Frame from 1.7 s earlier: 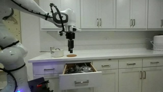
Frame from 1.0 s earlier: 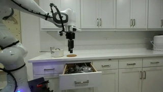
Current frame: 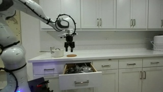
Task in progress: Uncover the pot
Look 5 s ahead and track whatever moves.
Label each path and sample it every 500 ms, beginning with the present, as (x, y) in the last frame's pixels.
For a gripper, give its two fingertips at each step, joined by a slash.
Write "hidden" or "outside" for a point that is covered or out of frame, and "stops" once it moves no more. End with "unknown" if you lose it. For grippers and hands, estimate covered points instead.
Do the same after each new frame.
gripper: (72, 52)/(67, 52) (74, 51)/(67, 51) (75, 49)/(68, 50) (75, 48)/(68, 49) (74, 49)/(67, 50) (70, 49)/(64, 50) (71, 49)/(66, 49) (70, 48)/(66, 49) (67, 48)/(63, 49) (64, 49)/(60, 49) (63, 49)/(59, 49)

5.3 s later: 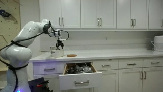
white pot lid: (58, 50) (58, 50) (58, 50) (58, 50) (58, 50) (58, 50) (58, 49) (59, 47) (62, 45) (66, 45) (69, 46)
gripper: (62, 49)/(58, 49) (61, 49)/(57, 49) (61, 49)/(57, 50) (60, 49)/(57, 50) (59, 50)/(58, 50) (59, 50)/(58, 50) (59, 49)/(58, 49) (60, 46)/(59, 47) (63, 45)/(62, 45) (67, 45)/(66, 45) (70, 45)/(69, 46)

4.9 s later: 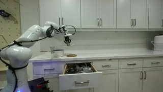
white pot lid: (69, 46) (71, 47) (70, 50) (71, 51) (71, 52) (71, 53) (71, 53) (71, 54) stops
gripper: (69, 45)/(68, 45) (71, 46)/(70, 47) (71, 50)/(70, 50) (71, 51)/(70, 51) (71, 52)/(70, 52) (71, 52)/(70, 52) (72, 53)/(70, 53) (72, 53)/(70, 53) (72, 54)/(71, 54) stops

